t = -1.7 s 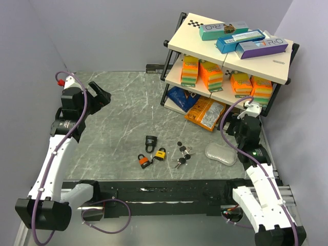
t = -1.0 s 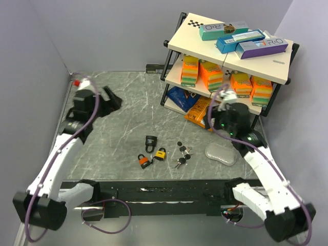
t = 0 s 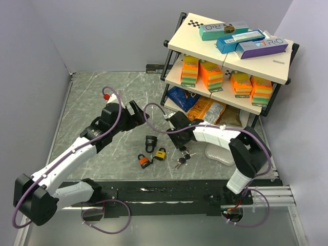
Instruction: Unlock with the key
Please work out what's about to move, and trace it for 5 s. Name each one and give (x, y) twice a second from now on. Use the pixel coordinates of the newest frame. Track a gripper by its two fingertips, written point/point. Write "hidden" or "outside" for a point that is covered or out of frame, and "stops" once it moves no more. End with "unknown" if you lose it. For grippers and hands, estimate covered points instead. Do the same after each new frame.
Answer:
black-headed keys on a ring: (182, 148) (182, 148) (182, 148) (182, 148) (181, 147) (177, 144) (173, 141) (167, 143) (163, 144) stops
robot's left gripper: (133, 121)/(148, 115) (130, 120)/(144, 113) (129, 121)/(143, 114) (129, 123)/(142, 115) (140, 127)/(154, 121) (152, 130)/(165, 124) (161, 133)/(171, 128) (163, 133)/(173, 128) (144, 122)/(156, 115) (138, 123)/(151, 117) (137, 124)/(150, 119)
robot's right gripper: (177, 146)/(183, 142) (178, 146)/(183, 143) (177, 145)/(181, 142) (178, 144)/(180, 143) (177, 142)/(179, 140) (175, 140)/(177, 138) (172, 137)/(174, 136) (173, 136)/(173, 136) (164, 144)/(170, 139) (160, 143)/(166, 141) (162, 141)/(166, 141)

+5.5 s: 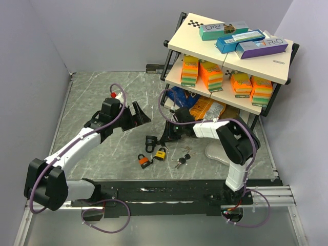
black-headed keys on a ring: (161, 143) (159, 142) (160, 140) (162, 134) (162, 130) (161, 131) (162, 131) (164, 129) (167, 125) stops
robot's left gripper: (137, 125)/(150, 120) (137, 125)/(150, 120) (138, 124)/(151, 119) (145, 125)/(157, 119) (156, 125)/(163, 119) (162, 124)/(166, 120) (164, 125)/(166, 123) (166, 124)/(166, 124) (166, 119)/(166, 119) (169, 118)/(169, 118) (169, 117)/(169, 117)
robot's right gripper: (161, 141)/(163, 141) (161, 141)/(162, 141) (164, 139)/(164, 139) (166, 133)/(166, 133) (166, 130)/(166, 129) (166, 130)/(166, 130) (167, 129)/(167, 129) (167, 129)/(167, 129) (168, 124)/(177, 122) (167, 123)/(172, 122) (167, 124)/(168, 124)

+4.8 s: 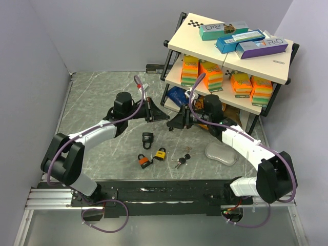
black-headed keys on a ring: (170, 126) (168, 127) (182, 122) (189, 123) (192, 126) (192, 127) (191, 127) (191, 127) (191, 128) (182, 131) (170, 135)
orange and black padlock: (143, 161) (143, 161) (143, 161) (143, 161) (143, 161) (143, 161) (143, 161) (144, 160) (146, 151) (155, 126) (154, 125)
robot's left gripper: (169, 117)/(169, 117) (169, 117)/(169, 117) (160, 120)/(170, 118) (126, 131)/(139, 124) (127, 157)/(141, 150) (137, 165)/(151, 158) (139, 164)/(151, 158) (139, 165)/(148, 159) (143, 157)/(149, 153) (154, 124)/(158, 119) (155, 128)/(158, 122)
robot's right gripper: (167, 124)/(170, 123) (167, 124)/(167, 124) (178, 121)/(178, 121) (192, 119)/(192, 119) (193, 122)/(193, 122) (192, 124)/(192, 124) (192, 124)/(192, 124) (192, 124)/(192, 124) (192, 124)/(192, 124) (183, 126)/(183, 126) (170, 132)/(170, 132)

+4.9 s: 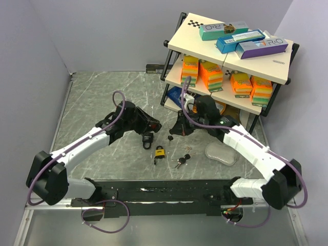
black-headed keys on a ring: (171, 135) (166, 135) (165, 136) (164, 135) (164, 135) (164, 136) (163, 136) (163, 136) (162, 136) (162, 134) (162, 132)
robot's right gripper: (171, 132)/(171, 132) (166, 134)/(166, 134) (165, 135)/(165, 135) (164, 135)/(164, 135) (165, 134)/(165, 134) (164, 135)/(164, 135) (164, 135)/(164, 135) (163, 135)/(163, 135) (163, 135)/(163, 135) (163, 132)/(163, 132) (163, 131)/(163, 131)

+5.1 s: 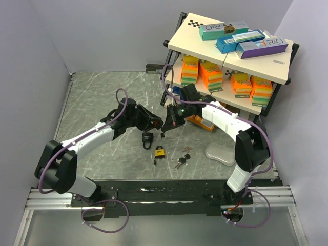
black-headed keys on a ring: (162, 132) (162, 131) (162, 126) (164, 120) (164, 115) (165, 109) (164, 109) (163, 115) (162, 121) (160, 132) (158, 139)
orange and black padlock: (157, 124) (156, 122) (156, 118) (158, 110) (158, 105) (159, 98) (160, 98) (160, 105) (160, 111) (162, 121) (161, 127)
robot's left gripper: (157, 125)/(161, 119) (157, 124)/(161, 119) (159, 120)/(162, 114) (160, 113)/(163, 108) (161, 107)/(165, 102) (162, 101)/(166, 96) (163, 95)/(166, 91) (167, 104)/(171, 100) (159, 114)/(164, 111) (163, 123)/(165, 123) (162, 128)/(163, 128)
robot's right gripper: (163, 130)/(163, 130) (163, 128)/(163, 128) (163, 123)/(163, 123) (163, 115)/(163, 115) (164, 110)/(164, 110) (165, 105)/(165, 105) (165, 100)/(165, 100) (164, 110)/(170, 110) (173, 110)/(181, 106) (163, 111)/(166, 106) (158, 119)/(158, 113)

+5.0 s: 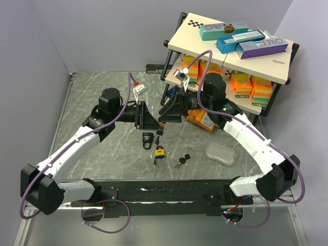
black-headed keys on a ring: (158, 139) (159, 139) (160, 138) (166, 134) (161, 135) (140, 141) (128, 144) (121, 143) (114, 128) (107, 109) (105, 104)
orange and black padlock: (161, 127) (162, 126) (163, 123) (168, 121) (164, 122) (140, 130) (127, 134) (120, 131) (113, 117) (106, 98) (104, 94)
robot's left gripper: (162, 127)/(163, 128) (164, 125)/(164, 126) (163, 122)/(165, 123) (165, 118)/(172, 119) (160, 122)/(167, 123) (137, 131)/(144, 131) (125, 136)/(131, 134) (118, 133)/(124, 131) (110, 119)/(117, 119) (102, 99)/(108, 99) (101, 95)/(107, 94)
robot's right gripper: (158, 119)/(159, 113) (158, 118)/(158, 115) (159, 116)/(159, 116) (165, 112)/(165, 112) (160, 112)/(168, 111) (164, 117)/(173, 117) (165, 117)/(174, 117) (167, 115)/(177, 115) (172, 112)/(183, 111) (174, 107)/(186, 106) (174, 106)/(187, 105)

